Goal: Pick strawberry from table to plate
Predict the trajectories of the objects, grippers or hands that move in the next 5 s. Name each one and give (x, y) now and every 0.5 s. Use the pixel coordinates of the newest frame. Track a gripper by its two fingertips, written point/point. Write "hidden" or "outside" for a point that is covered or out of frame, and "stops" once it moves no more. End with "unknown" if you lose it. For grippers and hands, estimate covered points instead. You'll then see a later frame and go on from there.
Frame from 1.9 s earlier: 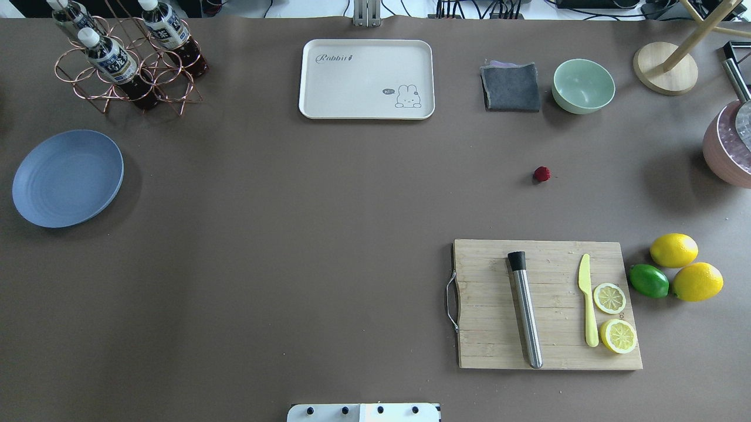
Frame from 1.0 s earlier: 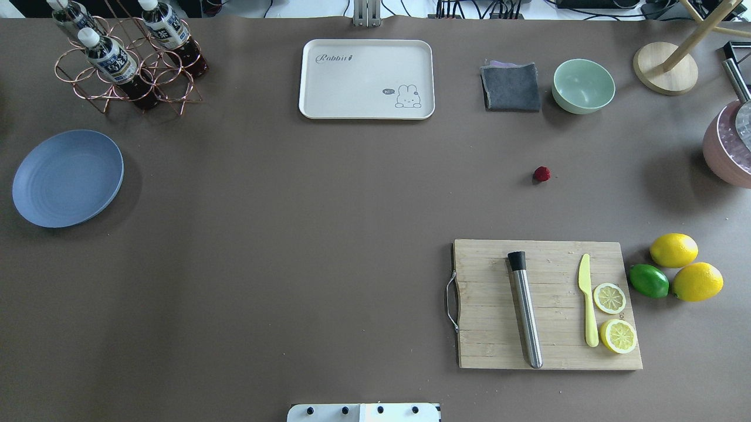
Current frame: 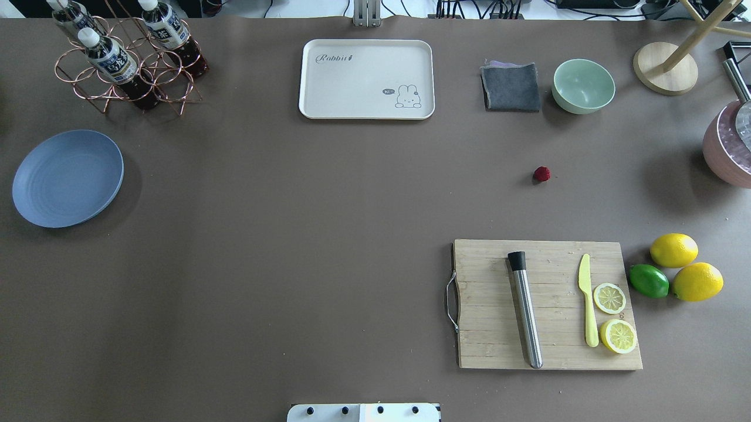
blue plate: (68, 178) (68, 178) (68, 178) (68, 178) (68, 178) (68, 178) (68, 178) (74, 180) (116, 163) (181, 168) (265, 197)
robot's left gripper: outside outside outside outside outside outside/(29, 186) (8, 177)/(38, 182) (29, 176)/(32, 176) (45, 158)/(47, 158) (152, 175)/(153, 175) (275, 216)/(277, 215)

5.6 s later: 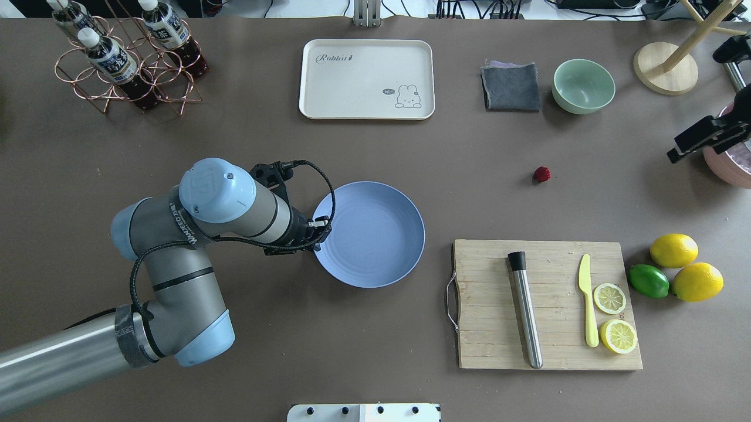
red strawberry: (541, 175) (541, 175) (541, 175) (541, 175) (540, 175) (517, 169) (480, 160) (420, 199) (361, 238) (363, 240) (373, 234)
robot's left gripper: (315, 246)/(317, 245) (316, 247)/(320, 246) (300, 250)/(335, 237) (297, 250)/(335, 235) (297, 249)/(335, 235) (291, 241)/(328, 226) (231, 214)/(268, 200) (138, 180)/(176, 173) (96, 169)/(134, 164) (69, 170)/(108, 164) (65, 171)/(105, 165)
robot's right gripper: (672, 159)/(713, 150) (573, 163)/(612, 157) (533, 171)/(569, 165) (526, 177)/(558, 170) (523, 176)/(550, 169) (525, 171)/(538, 168) (471, 159)/(485, 157) (390, 196)/(404, 196) (353, 235)/(368, 236) (355, 237)/(369, 238) (366, 232)/(381, 232)

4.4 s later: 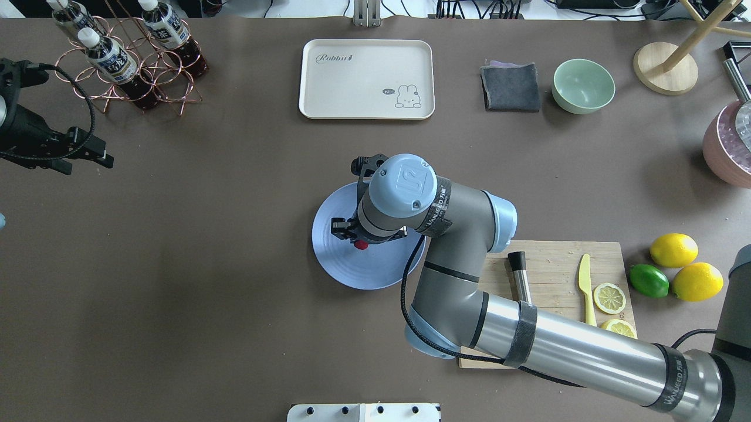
red strawberry: (360, 241) (372, 235) stops
robot's left gripper: (72, 169)/(111, 163) (65, 171)/(105, 166) (64, 170)/(105, 164) (36, 147)/(78, 138) outside outside outside outside outside outside outside
robot's right gripper: (353, 239)/(368, 239) (365, 232)/(379, 232) (369, 220)/(395, 220) (450, 171)/(495, 168) (613, 136)/(655, 127) outside outside outside outside outside outside

